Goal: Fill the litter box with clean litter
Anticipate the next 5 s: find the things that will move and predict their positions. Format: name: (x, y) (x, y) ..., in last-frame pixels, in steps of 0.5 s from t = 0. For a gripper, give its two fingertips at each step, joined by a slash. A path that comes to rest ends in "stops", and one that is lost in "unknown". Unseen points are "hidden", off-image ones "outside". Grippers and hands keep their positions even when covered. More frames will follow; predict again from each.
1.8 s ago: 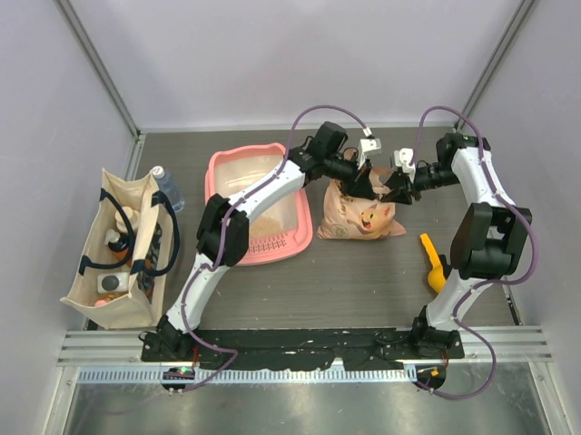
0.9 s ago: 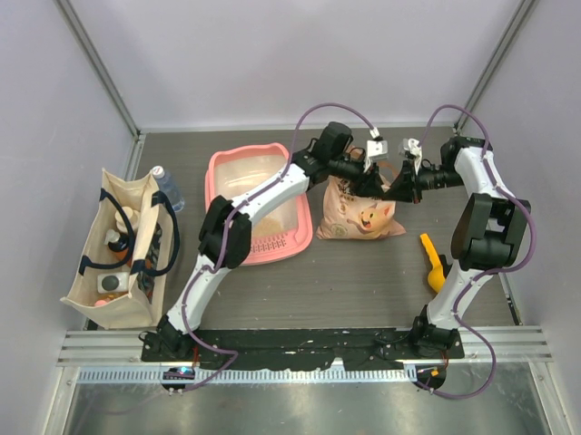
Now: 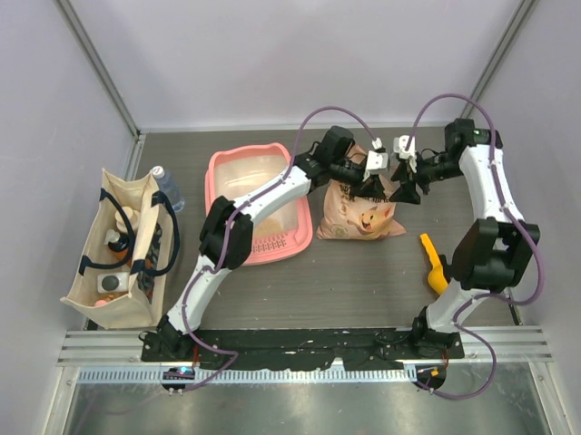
yellow plastic scoop: (437, 270) (437, 270) (437, 270) (428, 272) (388, 282) (383, 278) stops
black bag clip: (447, 271) (447, 271) (447, 271) (447, 271) (447, 271) (447, 271) (449, 255) (452, 233) (435, 218) (401, 207) (390, 203)
robot's right gripper: (391, 199)/(392, 180) (439, 220)/(450, 207) (443, 254)/(455, 249) (438, 265)/(453, 260) (437, 257)/(454, 250) (447, 264)/(459, 263) (450, 269)/(457, 270) (450, 259)/(450, 259) (438, 208)/(438, 208) (406, 207)/(406, 207) (396, 202)/(396, 202)

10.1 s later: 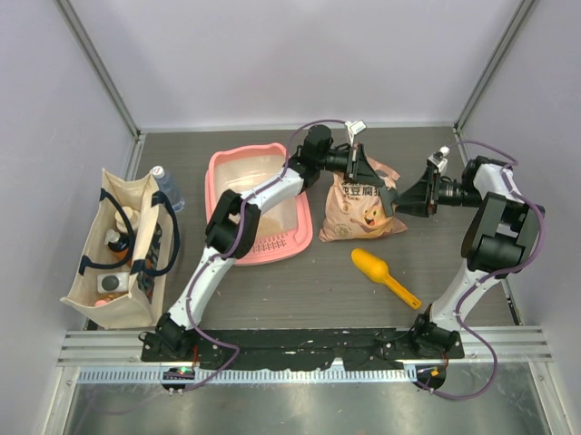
black bag clip: (388, 201) (387, 201) (387, 201) (387, 201) (388, 199) (399, 184) (406, 170) (394, 171) (391, 165) (392, 147) (396, 146)
robot's left gripper: (384, 185)/(384, 184) (384, 185)/(384, 185) (384, 185)/(384, 185) (383, 185)/(384, 185) (383, 185)/(383, 185) (381, 184)/(385, 183) (384, 185)/(386, 185) (389, 182)/(391, 183) (388, 185)/(391, 186) (388, 177)/(393, 179) (376, 143)/(386, 152)
robot's right gripper: (394, 202)/(395, 209) (392, 192)/(392, 205) (388, 193)/(389, 198) (387, 195)/(388, 197) (385, 196)/(385, 199) (398, 184)/(398, 186) (407, 170)/(408, 171) (401, 172)/(402, 172) (388, 164)/(388, 164) (390, 152)/(390, 152) (399, 138)/(401, 136)

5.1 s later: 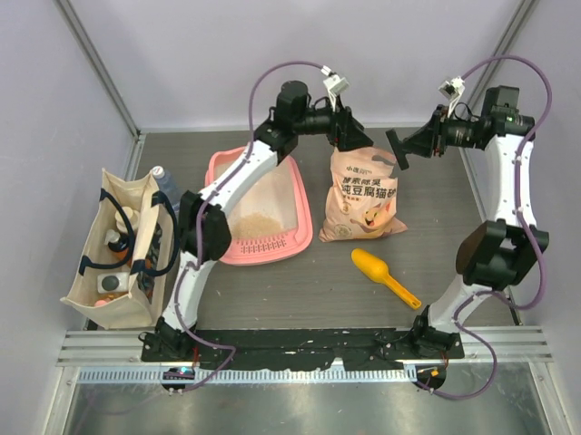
black bag clip: (398, 149) (380, 183) (380, 177) (377, 181) (375, 183) (368, 190) (360, 188) (358, 187) (358, 187) (357, 188) (403, 170)
robot's left gripper: (366, 130)/(375, 143) (366, 146)/(369, 163) (368, 161)/(369, 177) (374, 172)/(374, 175) (370, 176)/(370, 179) (358, 187)/(358, 188) (355, 187)/(355, 189) (356, 189)/(356, 190) (355, 188)/(355, 190) (358, 172)/(354, 198) (360, 156)/(362, 184)
robot's right gripper: (398, 147)/(400, 143) (381, 181)/(384, 174) (379, 176)/(383, 169) (374, 178)/(378, 170) (374, 179)/(377, 172) (374, 204)/(379, 177) (364, 200)/(367, 178) (359, 197)/(361, 178) (361, 196)/(363, 181) (361, 189)/(361, 187) (424, 153)/(427, 151)

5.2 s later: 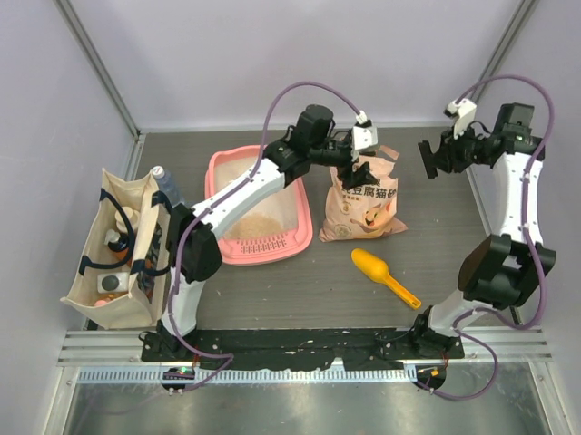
black bag clip: (428, 160) (416, 175) (405, 187) (409, 180) (405, 179) (404, 184) (405, 191) (409, 196) (427, 188) (420, 182) (409, 185)
robot's left gripper: (376, 157)/(379, 183) (383, 174)/(383, 199) (378, 174)/(379, 201) (379, 173)/(380, 199) (378, 171)/(380, 197) (379, 171)/(381, 194) (382, 181)/(382, 198) (385, 197)/(385, 198) stops
robot's right gripper: (431, 162)/(434, 160) (410, 188)/(411, 185) (403, 188)/(404, 184) (408, 186)/(409, 182) (403, 184)/(404, 180) (400, 189)/(400, 185) (403, 196)/(402, 191) (409, 201)/(409, 196) (431, 188)/(431, 183) (423, 185)/(424, 180) (414, 186)/(414, 181)

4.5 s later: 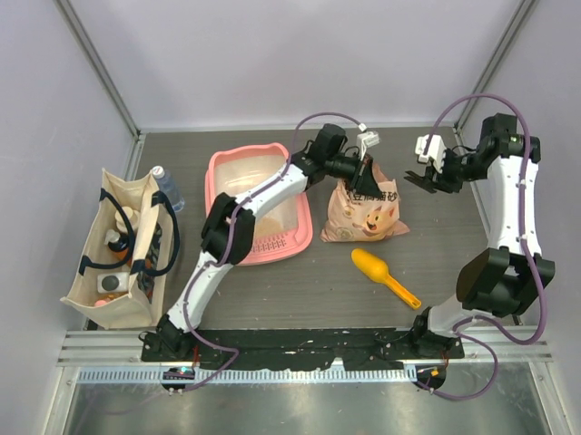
black bag clip: (419, 181) (408, 185) (421, 198) (415, 183) (413, 191) (410, 202) (404, 203) (404, 204) (406, 206) (406, 205) (406, 201)
robot's left gripper: (383, 196)/(383, 196) (381, 197)/(381, 197) (378, 197)/(378, 197) (378, 199)/(378, 199) (377, 194)/(384, 197) (363, 178)/(370, 204) (383, 187)/(382, 212) (388, 189)/(386, 213) (392, 185)/(389, 208) (384, 182)/(383, 209) (382, 191)/(382, 207)
robot's right gripper: (423, 184)/(424, 180) (413, 187)/(413, 182) (425, 201)/(427, 197) (419, 187)/(421, 184) (411, 198)/(413, 195) (411, 205)/(413, 201) (400, 200)/(400, 196) (403, 204)/(403, 200) (406, 207)/(406, 202) (405, 207)/(405, 202) (407, 201)/(406, 197)

